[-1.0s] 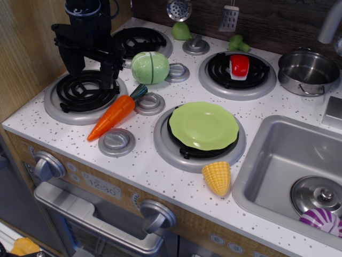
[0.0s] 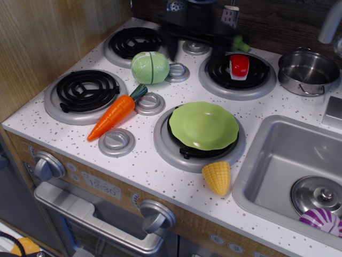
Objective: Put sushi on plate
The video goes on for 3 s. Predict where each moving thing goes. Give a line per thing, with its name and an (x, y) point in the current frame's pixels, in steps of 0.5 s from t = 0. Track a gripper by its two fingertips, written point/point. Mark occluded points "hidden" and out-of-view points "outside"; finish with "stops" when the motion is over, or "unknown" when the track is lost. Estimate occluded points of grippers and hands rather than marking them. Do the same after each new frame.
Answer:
red and white sushi: (239, 67) (239, 67) (239, 67) (232, 66) (227, 67) (217, 71) (206, 104)
black gripper: (172, 60)/(214, 67) (198, 60)/(233, 67) (220, 64)/(252, 71) (219, 68)/(246, 76) (216, 65)/(239, 72) (205, 72)/(230, 81) (193, 106)/(219, 113)

